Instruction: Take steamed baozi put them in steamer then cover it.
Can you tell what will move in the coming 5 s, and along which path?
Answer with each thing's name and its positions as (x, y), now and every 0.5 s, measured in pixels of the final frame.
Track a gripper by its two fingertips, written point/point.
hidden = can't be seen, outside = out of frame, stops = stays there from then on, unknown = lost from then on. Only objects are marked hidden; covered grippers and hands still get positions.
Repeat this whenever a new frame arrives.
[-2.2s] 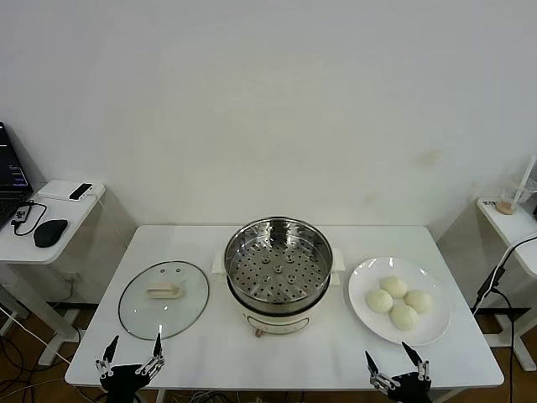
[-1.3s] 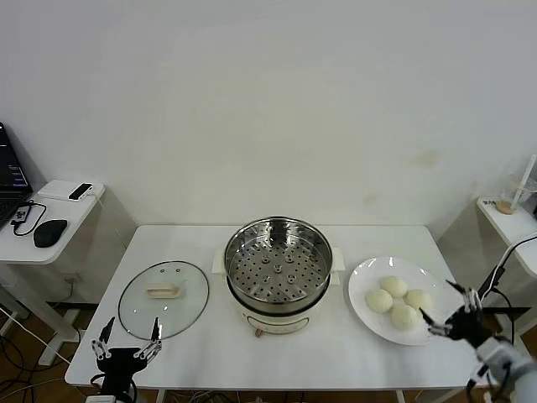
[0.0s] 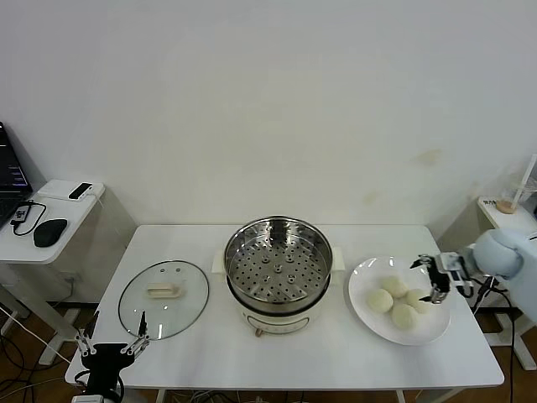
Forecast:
white baozi: (394, 287) (394, 287) (394, 287) (394, 286) (394, 282) (395, 240) (341, 199) (289, 221) (275, 243) stops
robot's left gripper: (97, 313)/(142, 313) (91, 313)/(136, 312) (91, 313)/(135, 312) (90, 312)/(135, 311) (91, 310)/(136, 308) (90, 310)/(134, 309) (83, 308)/(128, 306) (72, 305)/(119, 301) (69, 302)/(116, 298) (70, 299)/(117, 295) (75, 296)/(122, 293)
robot's right gripper: (402, 270)/(410, 299) (391, 270)/(401, 297) (392, 275)/(402, 300) (392, 278)/(399, 296) (396, 267)/(403, 285) (381, 213)/(387, 232) (314, 193)/(324, 212) (275, 222)/(291, 234) (267, 239)/(285, 248) (264, 236)/(287, 246) (271, 215)/(296, 233)

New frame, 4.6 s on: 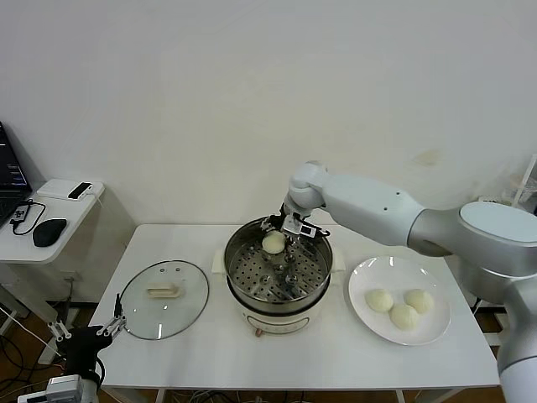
white baozi: (379, 301) (379, 301) (379, 301) (379, 301) (379, 301) (379, 301) (379, 301) (380, 293) (381, 281) (370, 243) (313, 227)
robot's left gripper: (71, 299)/(118, 295) (77, 294)/(124, 292) (90, 289)/(135, 289) (94, 289)/(137, 290) (90, 292)/(134, 293) (86, 292)/(131, 293) (86, 293)/(131, 293) (86, 293)/(130, 293) (87, 291)/(132, 291) (88, 288)/(133, 288) (83, 288)/(128, 288)
robot's right gripper: (264, 234)/(289, 245) (277, 210)/(301, 230) (349, 223)/(365, 253) (394, 271)/(405, 304) (393, 285)/(403, 315) (381, 284)/(390, 313) (376, 286)/(384, 313) (377, 290)/(382, 311) (379, 277)/(384, 295) (363, 224)/(367, 244) (299, 217)/(303, 238)

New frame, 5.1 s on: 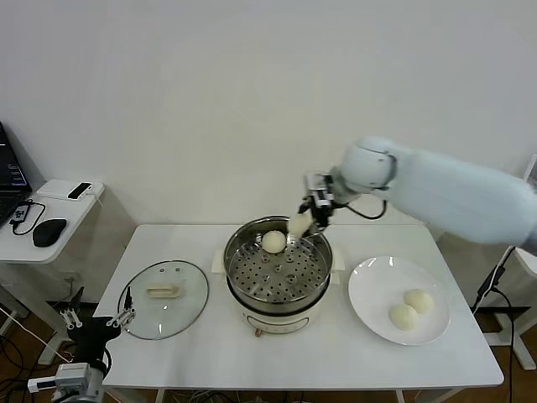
white baozi: (300, 225) (260, 249) (253, 264) stops
robot's left gripper: (83, 288)/(128, 287) (82, 285)/(128, 284) (81, 284)/(127, 282) (81, 283)/(127, 282) (84, 281)/(130, 280) (89, 280)/(135, 280) (100, 286)/(143, 288) (98, 289)/(142, 291) (93, 289)/(137, 291) stops
robot's right gripper: (288, 222)/(291, 242) (260, 246)/(261, 266) (255, 255)/(256, 275) (252, 250)/(253, 275) (270, 233)/(275, 263) (337, 229)/(349, 260) (402, 268)/(416, 301) (418, 293)/(432, 326) (413, 303)/(424, 335) (404, 304)/(413, 334) (401, 306)/(407, 329)

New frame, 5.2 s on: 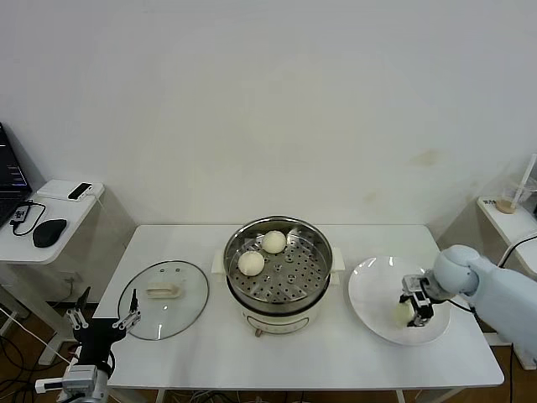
white baozi: (405, 314) (392, 263) (331, 231) (283, 252) (276, 275) (277, 284) stops
robot's left gripper: (89, 288)/(134, 289) (90, 286)/(135, 287) (81, 292)/(126, 292) (69, 292)/(116, 291) (65, 293)/(113, 291) (65, 292)/(112, 290) (66, 289)/(113, 288) (81, 283)/(126, 284) (91, 283)/(135, 286) stops
robot's right gripper: (402, 301)/(408, 323) (388, 248)/(393, 270) (317, 216)/(326, 238) (270, 248)/(285, 268) (268, 273)/(287, 289) (266, 274)/(293, 292) (280, 240)/(304, 264) (354, 223)/(367, 253) (411, 254)/(418, 285) (425, 280)/(431, 310) (422, 287)/(426, 316)

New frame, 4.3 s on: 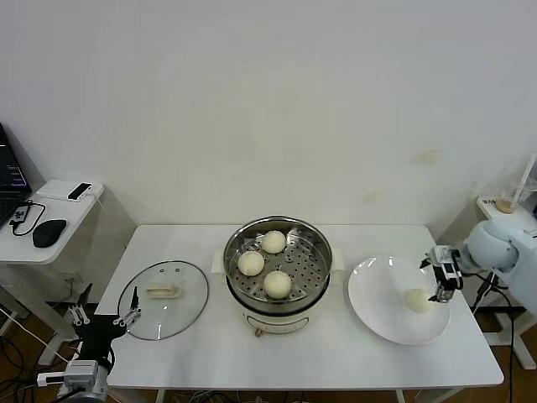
white baozi: (419, 301) (420, 300) (421, 299) (422, 299) (404, 256) (339, 233) (298, 239) (297, 255) (298, 259) stops
robot's left gripper: (91, 285)/(135, 287) (89, 286)/(133, 288) (88, 286)/(133, 288) (88, 284)/(133, 286) (88, 281)/(133, 283) (84, 281)/(129, 283) (79, 282)/(125, 283) (79, 282)/(125, 283) (79, 282)/(124, 283) (80, 282)/(125, 283) (85, 283)/(129, 284)
robot's right gripper: (423, 272)/(429, 302) (423, 286)/(428, 315) (422, 291)/(424, 315) (426, 289)/(428, 309) (405, 246)/(408, 267) (333, 214)/(335, 236) (302, 230)/(303, 253) (302, 248)/(302, 269) (304, 250)/(304, 272) (306, 241)/(305, 270) (306, 224)/(301, 256)

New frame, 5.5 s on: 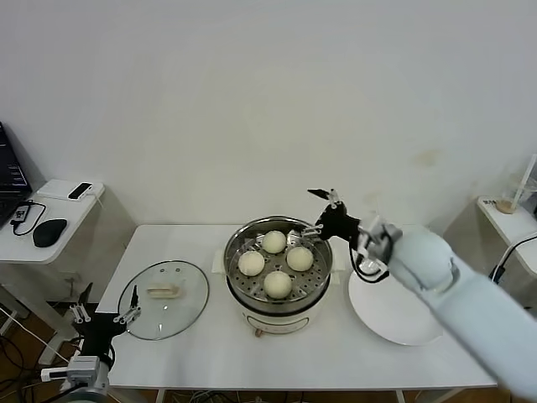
glass lid with cream handle: (164, 300) (164, 300) (164, 300) (164, 300) (164, 300) (164, 300) (161, 299) (153, 295) (133, 281) (143, 263) (200, 256)
robot's left gripper: (92, 284)/(135, 286) (95, 280)/(133, 292) (132, 290)/(143, 310) (155, 279)/(159, 298) (163, 270)/(165, 289) (160, 262)/(162, 281) (157, 268)/(158, 278) (154, 270)/(155, 272) (129, 255)/(130, 257) (134, 229)/(135, 231) (195, 223)/(196, 225)
robot's right gripper: (311, 191)/(289, 219) (416, 230)/(382, 238) (467, 278)/(428, 277) (478, 300)/(438, 299) (484, 313)/(442, 311) (481, 317)/(439, 316) (476, 318)/(435, 318) (464, 319)/(424, 319) (452, 316)/(413, 320) (442, 321)/(404, 326) (427, 320)/(391, 327)

